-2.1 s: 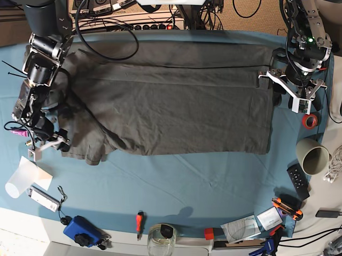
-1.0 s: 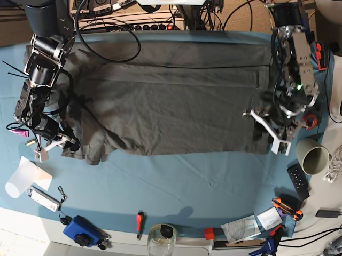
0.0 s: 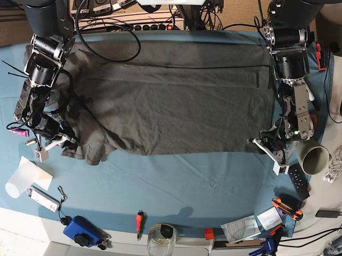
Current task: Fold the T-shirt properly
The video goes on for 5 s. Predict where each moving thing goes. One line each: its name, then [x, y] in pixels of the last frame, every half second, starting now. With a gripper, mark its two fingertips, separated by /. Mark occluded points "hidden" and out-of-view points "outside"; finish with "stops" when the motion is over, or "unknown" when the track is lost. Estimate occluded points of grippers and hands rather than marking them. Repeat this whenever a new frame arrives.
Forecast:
dark gray T-shirt: [158, 98] [158, 98] [155, 98] [154, 98] [151, 97] [150, 95] [148, 92] [148, 85] [148, 80] [149, 77] [149, 75]
robot's left gripper: [263, 148]/[256, 148] [256, 143]/[255, 143] [246, 140]/[245, 140] [260, 144]/[260, 144] [257, 145]/[257, 145] [262, 140]/[261, 139] [267, 132]/[266, 132] [273, 116]/[272, 116] [270, 102]/[269, 101] [269, 94]/[268, 94] [274, 87]/[273, 87]
robot's right gripper: [81, 138]/[76, 136] [78, 139]/[77, 139] [71, 144]/[70, 144] [63, 156]/[63, 156] [54, 155]/[53, 155] [54, 154]/[53, 154] [56, 153]/[56, 153] [50, 132]/[50, 132] [55, 117]/[55, 117] [43, 104]/[43, 104] [44, 99]/[43, 99]

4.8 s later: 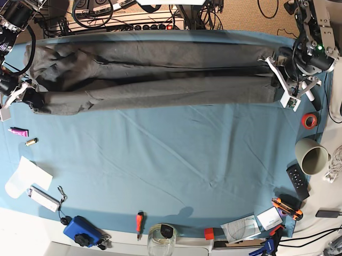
dark gray T-shirt: [149, 75] [149, 74] [147, 73] [145, 72] [145, 72] [145, 72] [145, 72] [144, 72] [142, 72] [127, 73] [117, 73]
robot's left gripper: [273, 87]/[272, 87] [273, 81]/[272, 81] [266, 74]/[265, 74] [266, 66]/[264, 66] [274, 76]/[261, 72] [278, 78]/[261, 75] [270, 73]/[255, 73] [249, 66]/[247, 66] [255, 84]/[253, 84] [215, 76]/[212, 74] [155, 75]/[152, 73]
robot's right gripper: [44, 101]/[43, 101] [38, 95]/[37, 95] [32, 77]/[32, 77] [34, 74]/[33, 74] [29, 79]/[26, 79] [23, 80]/[20, 79] [23, 82]/[19, 82] stops

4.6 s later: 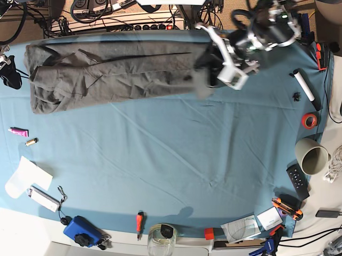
dark gray T-shirt: [123, 73] [116, 73] [109, 73] [107, 73] stops
robot's left gripper: [201, 72]/[198, 70] [150, 73]/[148, 71] [132, 79]/[130, 77] [124, 83]/[122, 80] [119, 87]/[114, 79] [137, 75]/[132, 67] [168, 76]/[163, 71] [166, 73]/[161, 68] stops
robot's right gripper: [23, 83]/[19, 82] [23, 82]/[19, 82] [23, 83]/[19, 82] [23, 82]/[19, 82] [23, 82]/[19, 82] [20, 92]/[16, 91] [30, 84]/[24, 83] [34, 84]/[26, 83] [33, 88]/[26, 85] [42, 86]/[37, 82] [36, 99]/[33, 94]

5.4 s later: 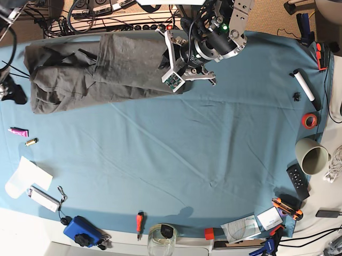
dark gray T-shirt: [106, 71] [106, 71] [106, 71] [106, 71] [106, 71] [106, 71] [104, 72] [94, 80] [91, 84] [93, 86] [94, 86]
robot's left gripper: [165, 75]/[159, 70] [164, 77]/[158, 71] [164, 77]/[158, 71] [164, 77]/[158, 71] [163, 77]/[158, 71] [163, 78]/[157, 73] [163, 78]/[157, 73] [167, 79]/[161, 75] [181, 84]/[174, 80] [198, 82]/[191, 78] [213, 83]/[206, 81]
robot's right gripper: [29, 97]/[26, 93] [35, 94]/[32, 90] [49, 80]/[45, 76] [20, 90]/[16, 86] [40, 77]/[35, 74] [50, 82]/[46, 78] [51, 79]/[50, 79] [36, 107]/[35, 106] [36, 127]/[35, 126] [39, 113]/[39, 113] [39, 113]/[39, 113]

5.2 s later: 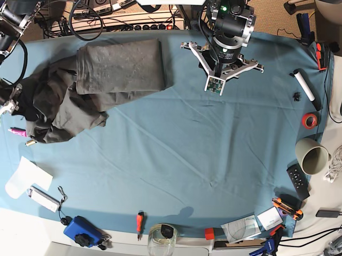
dark gray T-shirt: [94, 86] [102, 85] [110, 82] [121, 78] [123, 78] [123, 78] [123, 78] [124, 78] [126, 78] stops
robot's left gripper: [218, 85]/[210, 83] [219, 85]/[211, 83] [230, 84]/[223, 83] [234, 84]/[227, 82] stops
robot's right gripper: [40, 114]/[39, 114] [61, 110]/[60, 111] [88, 91]/[87, 92] [133, 68]/[132, 69] [137, 67]/[133, 72] [126, 81]/[122, 87] [97, 75]/[93, 78] [98, 59]/[95, 62] [140, 39]/[137, 42] [151, 54]/[151, 54] [153, 54]/[153, 54]

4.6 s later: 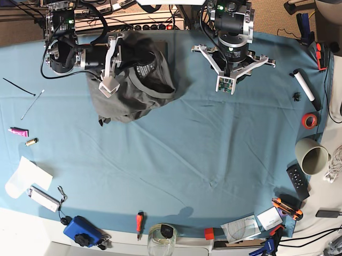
robot's left gripper: [234, 84]/[227, 83] [234, 84]/[227, 83] [231, 83]/[223, 81] [231, 83]/[223, 81] [231, 83]/[223, 81] [243, 86]/[236, 84] [281, 64]/[278, 64] [277, 25]/[276, 25] outside outside [237, 6]/[237, 6]
robot's right gripper: [151, 53]/[151, 53] [149, 64]/[149, 64] [112, 77]/[112, 78] [111, 67]/[111, 67] [116, 98]/[116, 98] [125, 89]/[124, 90] [87, 87]/[87, 87] [85, 39]/[85, 39] outside outside [112, 13]/[112, 14]

